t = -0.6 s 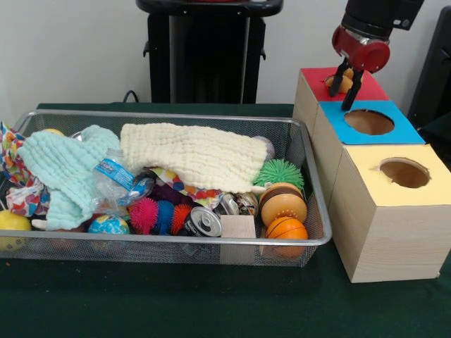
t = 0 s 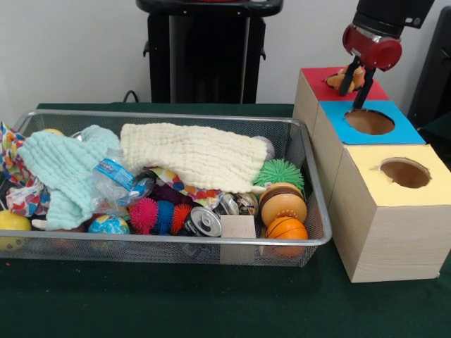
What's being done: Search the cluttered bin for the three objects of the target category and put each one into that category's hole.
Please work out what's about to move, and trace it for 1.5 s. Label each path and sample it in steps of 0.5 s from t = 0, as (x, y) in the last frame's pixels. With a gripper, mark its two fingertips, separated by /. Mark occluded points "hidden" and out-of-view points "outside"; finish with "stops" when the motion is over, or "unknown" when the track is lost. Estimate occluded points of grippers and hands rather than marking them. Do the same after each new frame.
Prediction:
gripper: (355, 103)/(344, 93) (365, 96)/(352, 86) (367, 95)/(354, 86) (360, 101)/(349, 91)

